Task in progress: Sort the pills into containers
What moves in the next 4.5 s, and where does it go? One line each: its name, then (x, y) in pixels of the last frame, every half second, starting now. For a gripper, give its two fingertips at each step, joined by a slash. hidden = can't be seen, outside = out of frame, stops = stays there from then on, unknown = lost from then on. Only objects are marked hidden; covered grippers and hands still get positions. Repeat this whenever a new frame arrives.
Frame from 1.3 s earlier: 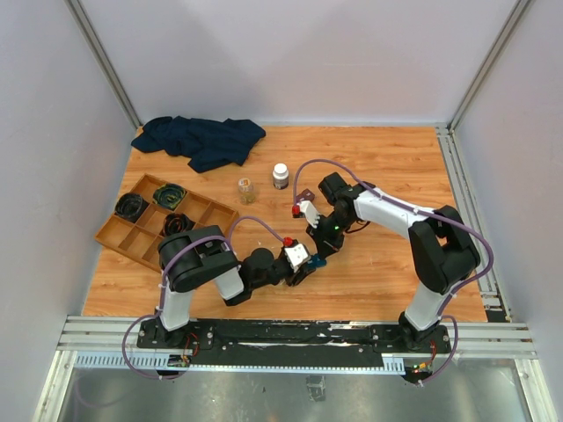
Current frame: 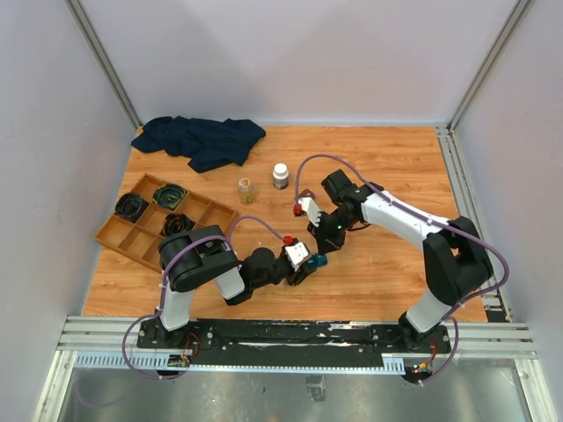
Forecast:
robot's left gripper: (311, 256)/(317, 268) (312, 255)/(318, 267) (310, 246)/(325, 270) (303, 220)/(320, 245) (257, 154)/(276, 171) (251, 151)/(266, 172) (246, 158)/(261, 181) (249, 167)/(264, 189) (253, 176)/(268, 197) (255, 176)/(269, 198)
robot's right gripper: (320, 254)/(320, 253) (323, 260)/(323, 260) (330, 240)/(331, 235) (350, 230)/(360, 202) (362, 181)/(386, 148) (372, 158)/(405, 129) (381, 152)/(416, 130) (382, 151)/(416, 130) (379, 157)/(413, 137) (380, 157)/(414, 138)

